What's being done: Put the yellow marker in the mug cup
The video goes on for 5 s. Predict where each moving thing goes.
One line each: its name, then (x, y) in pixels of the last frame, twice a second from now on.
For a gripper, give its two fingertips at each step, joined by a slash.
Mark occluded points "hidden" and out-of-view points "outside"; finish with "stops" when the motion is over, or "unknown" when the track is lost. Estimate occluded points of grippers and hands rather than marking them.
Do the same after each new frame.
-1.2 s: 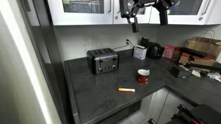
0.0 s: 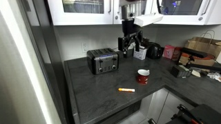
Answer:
orange-yellow marker: (126, 90) (126, 90) (126, 90) (126, 90) (126, 90) (126, 90) (126, 90) (125, 87) (123, 84) (127, 79) (132, 72)
gripper: (137, 51)/(126, 57) (122, 65)/(116, 72) (120, 68)/(114, 75) (120, 73)/(118, 81) (120, 82)/(119, 90) (120, 84)/(119, 92) (120, 87)/(119, 92) (119, 89)/(119, 91) (115, 83)/(115, 84) (122, 74)/(121, 76) (127, 62)/(126, 63)

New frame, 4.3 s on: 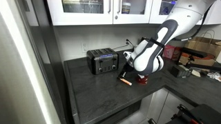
orange-yellow marker: (125, 81) (130, 74) (135, 68) (138, 70) (139, 67) (138, 64) (137, 61) (138, 61) (142, 64) (142, 68) (141, 73)
gripper: (118, 77)/(118, 79) (125, 65)/(124, 66) (131, 63)/(129, 64) (135, 65)/(133, 66) (136, 61)/(134, 62) (136, 57)/(134, 58) (132, 54)/(131, 55) (134, 55)/(133, 56) (139, 59)/(138, 60) (138, 62)/(137, 63) (136, 65)/(135, 66)

